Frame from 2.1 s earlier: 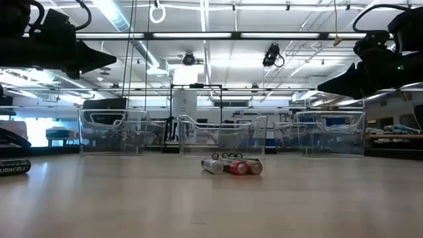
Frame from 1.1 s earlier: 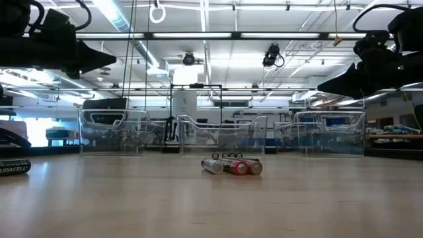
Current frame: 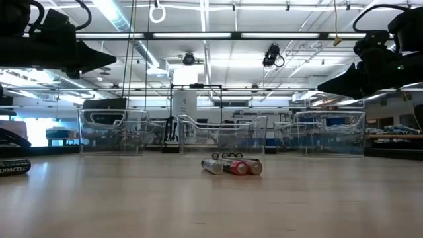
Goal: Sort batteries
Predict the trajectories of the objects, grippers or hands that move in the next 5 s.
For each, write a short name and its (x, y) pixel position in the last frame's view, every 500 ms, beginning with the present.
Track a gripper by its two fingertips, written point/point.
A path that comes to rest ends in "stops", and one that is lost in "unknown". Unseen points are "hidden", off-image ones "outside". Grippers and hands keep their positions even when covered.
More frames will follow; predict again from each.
robot's right gripper: (317, 89)/(317, 90) (316, 77)/(316, 78) (316, 44)/(316, 45) (287, 35)/(287, 35) (251, 64)/(252, 67) (222, 85)/(226, 89) (211, 122)/(217, 123) (213, 141)/(214, 141) (220, 147)/(220, 147) (218, 149)/(218, 149) (212, 148)/(212, 148)

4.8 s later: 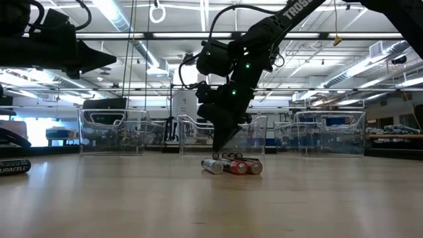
small dark battery: (215, 156) (211, 156) (211, 156) (210, 149) (208, 143) (235, 104) (280, 91) (302, 112) (310, 134) (311, 142) (309, 146)
black and copper battery: (225, 156) (225, 156) (225, 156) (242, 156) (259, 156) (278, 156) (298, 157) (318, 157) (338, 157) (359, 157) (381, 157)
black and red battery: (232, 156) (232, 156) (232, 156) (250, 156) (268, 156) (290, 156) (313, 157) (338, 157) (364, 157) (384, 157) (401, 157)
robot's right gripper: (215, 149)/(215, 149) (207, 144)/(209, 144) (204, 141)/(212, 142) (206, 157)/(215, 158) (205, 155)/(208, 155) (209, 103)/(211, 103) (284, 79)/(287, 78) (303, 126)/(307, 125) (308, 140)/(312, 140) (308, 144)/(311, 145) (306, 146)/(310, 146)

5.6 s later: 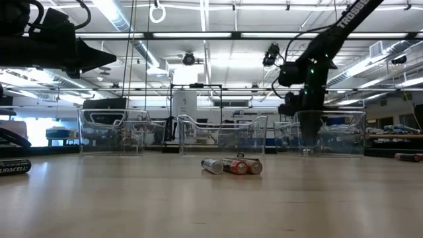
black and copper battery: (407, 157) (418, 157) stops
black battery: (242, 163) (242, 163) (242, 163) (242, 163) (242, 163) (242, 163) (247, 162) (256, 162) (245, 138) (225, 100) (226, 98)
robot's left gripper: (116, 60)/(116, 59) (116, 60)/(116, 59) (116, 60)/(116, 59) (116, 60)/(116, 59) (116, 59)/(116, 59) (117, 68)/(117, 68) (117, 70)/(117, 70) stops
robot's right gripper: (303, 139)/(310, 139) (289, 95)/(289, 95) (262, 79)/(262, 79) (244, 99)/(244, 100) (236, 126)/(237, 128) (224, 142)/(231, 147) (232, 163)/(239, 165) (243, 167)/(245, 167) (235, 143)/(236, 143) (212, 93)/(214, 93) (219, 98)/(220, 98)

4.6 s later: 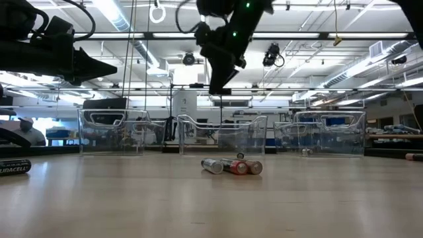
black battery: (221, 91) (227, 100) (217, 100) (220, 117) (223, 135) (225, 146) stops
robot's left gripper: (117, 72)/(117, 71) (117, 72)/(117, 72) (117, 72)/(117, 71) (117, 73)/(117, 73) (117, 73)/(117, 73) (118, 71)/(118, 71) (117, 70)/(117, 69) (115, 64)/(115, 63) (121, 65)/(121, 65) (112, 72)/(111, 71) (53, 93)/(50, 92)
robot's right gripper: (213, 93)/(215, 92) (220, 100)/(221, 99) (210, 100)/(210, 100) (215, 131)/(216, 131) (219, 142)/(220, 142) (218, 143)/(220, 142) (218, 119)/(218, 119) (207, 90)/(207, 90) (221, 88)/(221, 88) (225, 87)/(225, 87) (224, 83)/(224, 83)

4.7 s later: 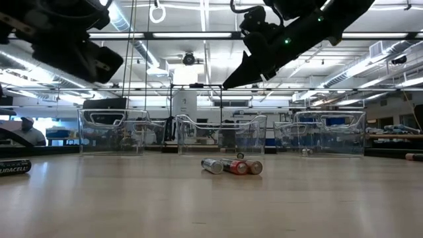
Duracell battery: (7, 168) (7, 168) (7, 168) (7, 168) (7, 168) (7, 168) (6, 168) (7, 168) (10, 168) (15, 169) (18, 169)
black and copper battery: hidden hidden hidden hidden hidden hidden hidden hidden (77, 111) (112, 98) (127, 108)
robot's left gripper: (91, 81)/(89, 80) (15, 96)/(10, 95) outside outside (14, 147)/outside (5, 180)/outside outside (34, 149)/(20, 151) (106, 95)/(102, 95) (134, 81)/(135, 82) (132, 113)/(133, 113)
robot's right gripper: (224, 86)/(224, 86) (224, 80)/(224, 80) (227, 74)/(227, 74) (228, 72)/(228, 72) (228, 72)/(228, 72) (234, 83)/(234, 83) (234, 83)/(234, 83) (234, 83)/(234, 83) (238, 85)/(238, 85) stops

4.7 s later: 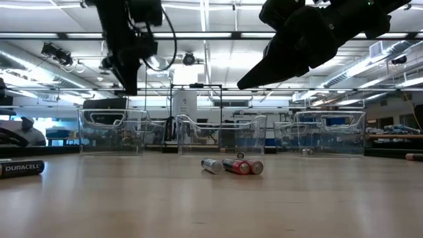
black and copper battery: (126, 93) (128, 117) (131, 141) (131, 145) (131, 148) stops
robot's left gripper: (133, 96)/(134, 96) (132, 124)/(134, 125) (134, 143)/(136, 143) (136, 141)/(139, 143) (146, 113)/(148, 114) (159, 64)/(159, 64) (154, 39)/(154, 39) (148, 34)/(148, 34) (143, 50)/(142, 50) (153, 55)/(153, 55) (145, 66)/(145, 66)
robot's right gripper: (239, 86)/(239, 86) (240, 88)/(240, 88) (245, 95)/(245, 96) (245, 95)/(245, 96) (238, 88)/(238, 88) (245, 84)/(245, 84) (254, 91)/(254, 92) (280, 116)/(280, 116) (273, 87)/(273, 88) (252, 102)/(255, 104) (231, 136)/(243, 140)

